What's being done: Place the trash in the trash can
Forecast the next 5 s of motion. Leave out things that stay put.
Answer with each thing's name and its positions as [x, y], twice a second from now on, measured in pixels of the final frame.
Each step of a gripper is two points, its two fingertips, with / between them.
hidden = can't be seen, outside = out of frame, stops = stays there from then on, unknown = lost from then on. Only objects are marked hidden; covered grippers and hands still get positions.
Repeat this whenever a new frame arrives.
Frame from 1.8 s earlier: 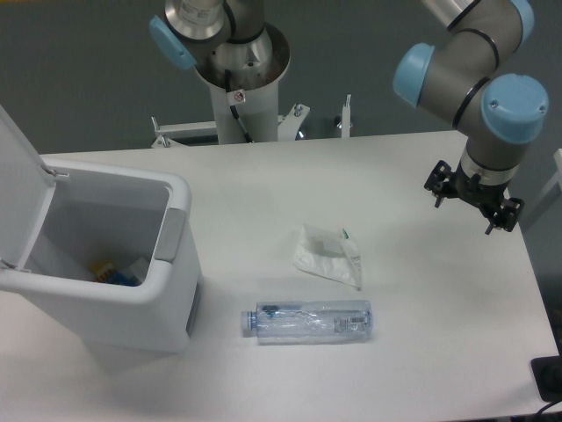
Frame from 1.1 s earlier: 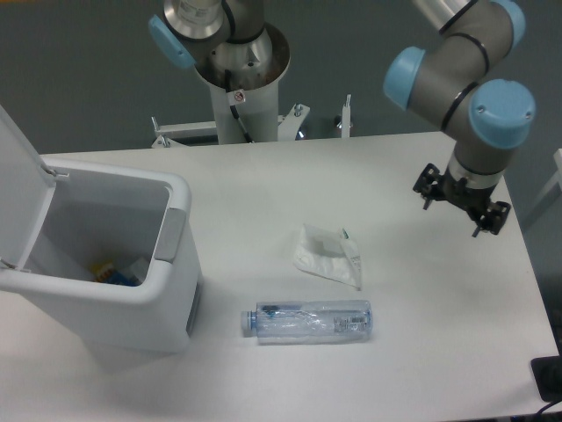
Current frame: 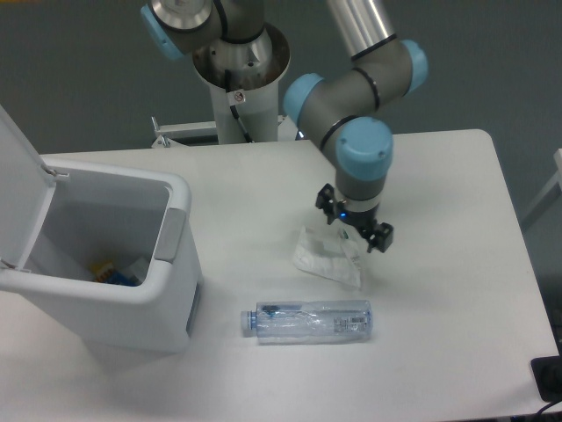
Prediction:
white plastic wrapper: [329, 256] [341, 241] [352, 226] [364, 218] [369, 228] [365, 245] [357, 271] [326, 288] [247, 266] [151, 247] [118, 250]
gripper: [370, 245]/[333, 220] [336, 251]/[302, 224] [326, 238]/[314, 226] [325, 231]/[325, 231] [338, 226]/[338, 226] [329, 266]/[329, 266] [327, 286]/[327, 286] [309, 302]/[309, 302] [212, 273]/[212, 273] [92, 245]/[92, 245] [82, 256]/[43, 224]

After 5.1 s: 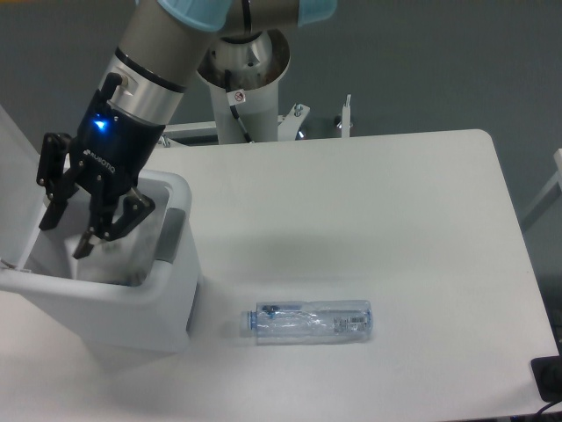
white plastic wrapper: [114, 251] [126, 265] stops
clear plastic bottle: [308, 322] [308, 322] [308, 322] [308, 322] [308, 322] [308, 322] [308, 322] [309, 324] [306, 321] [317, 329] [327, 337]
gripper: [89, 256]/[39, 214] [167, 274]/[105, 235] [283, 319]/[223, 289] [326, 338]/[270, 311] [350, 336]/[299, 313] [310, 333]/[271, 302] [294, 335]/[264, 299] [288, 344]/[259, 307] [295, 346]/[273, 322] [292, 348]/[280, 336] [320, 362]/[306, 351]

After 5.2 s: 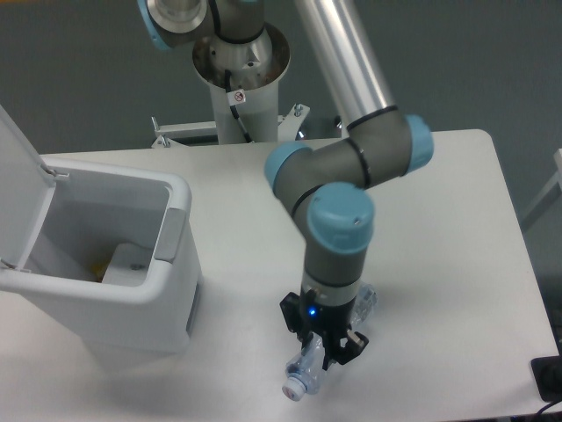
clear plastic bottle: [331, 340] [317, 339] [306, 316] [207, 258] [82, 192] [67, 195] [74, 219] [89, 250] [102, 277] stops
gripper: [322, 365]/[306, 354] [319, 363]/[298, 351] [309, 341]/[303, 337] [223, 253]/[216, 247] [66, 189]/[55, 172] [34, 191]/[26, 174] [69, 216]/[44, 161] [214, 228]/[168, 178] [371, 254]/[314, 216] [450, 265]/[394, 246] [483, 231]/[436, 206]

